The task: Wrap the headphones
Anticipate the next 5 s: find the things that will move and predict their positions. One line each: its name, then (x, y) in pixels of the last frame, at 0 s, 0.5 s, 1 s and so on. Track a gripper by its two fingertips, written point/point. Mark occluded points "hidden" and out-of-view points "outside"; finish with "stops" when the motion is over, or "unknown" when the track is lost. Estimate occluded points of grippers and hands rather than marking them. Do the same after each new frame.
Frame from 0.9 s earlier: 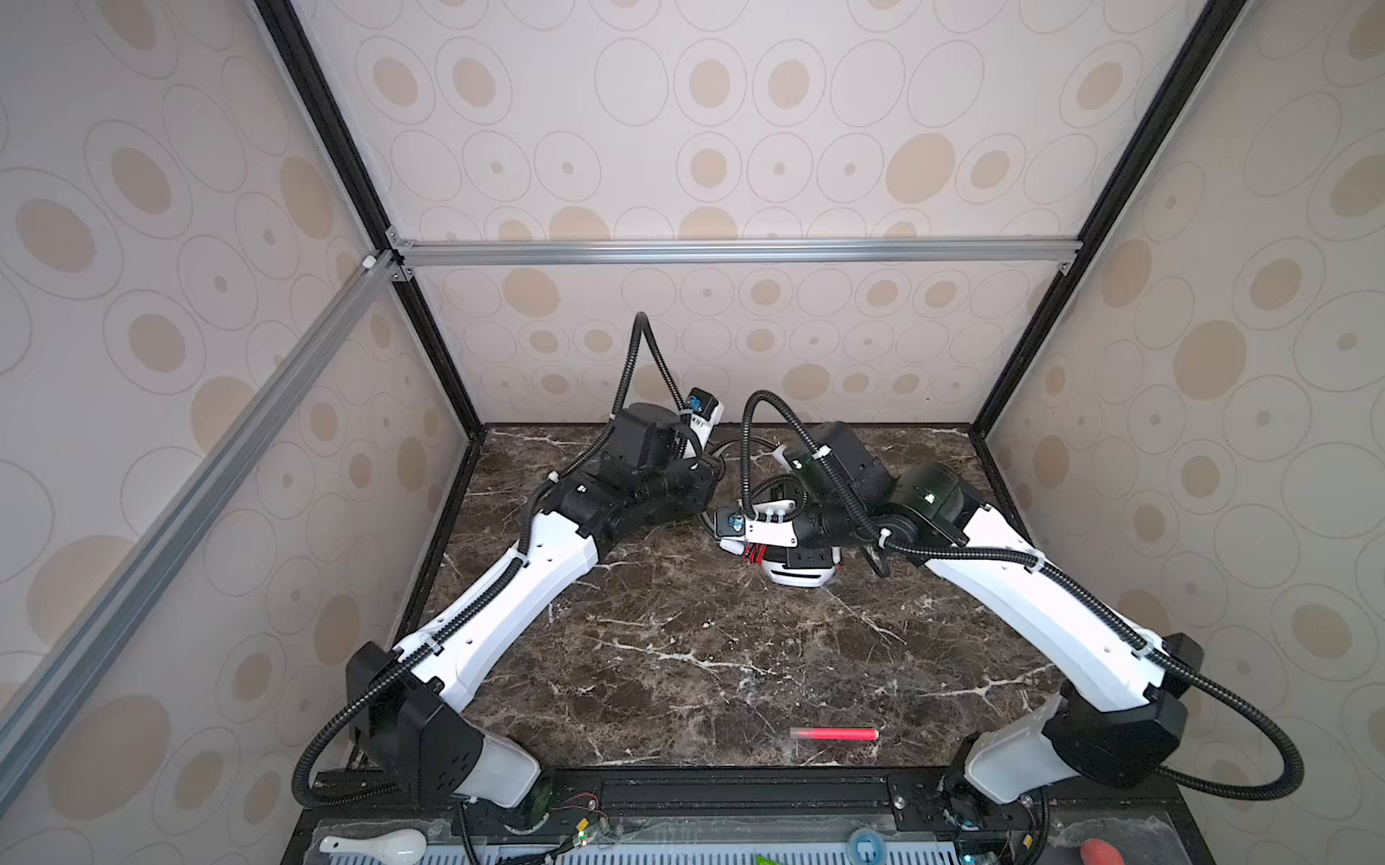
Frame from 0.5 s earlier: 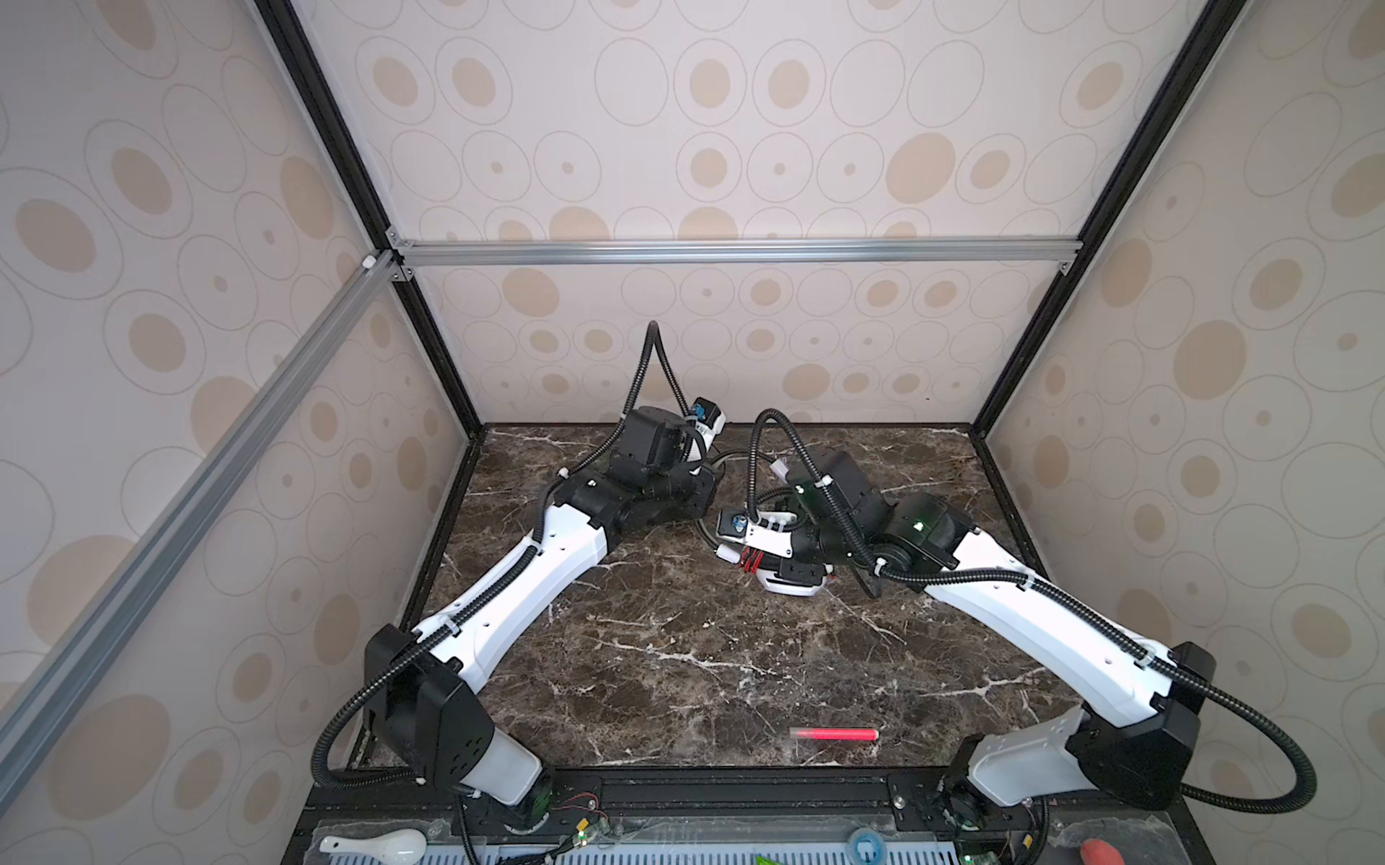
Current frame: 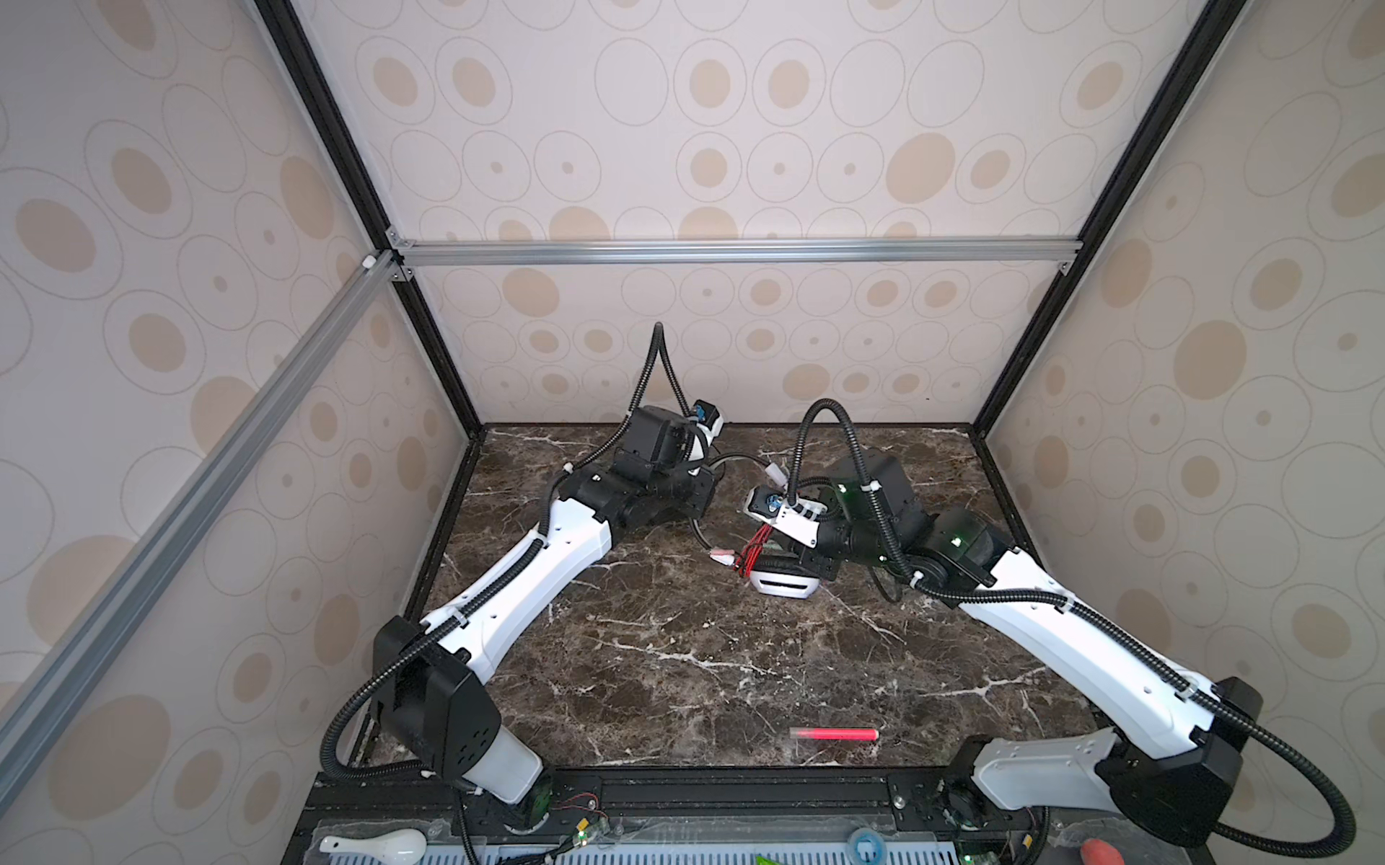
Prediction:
white headphones with red cable: (764, 525) (762, 517) (789, 491) (807, 480) (815, 497) stops
left gripper: (708, 500)/(701, 491) (708, 497)/(701, 489) (732, 483)/(724, 477) (751, 478)/(742, 474) (763, 495)/(755, 491) (786, 511)/(774, 499) (715, 548)/(695, 536) (643, 566)/(606, 560) (614, 562)/(554, 560) (584, 564)/(511, 570) (576, 562)/(502, 577)
right gripper: (786, 571)/(801, 523) (796, 562)/(811, 515) (827, 530)/(832, 489) (846, 510)/(846, 474) (855, 521)/(854, 486) (867, 536)/(865, 504) (889, 565)/(888, 535) (896, 578)/(896, 550) (888, 576)/(889, 551) stops

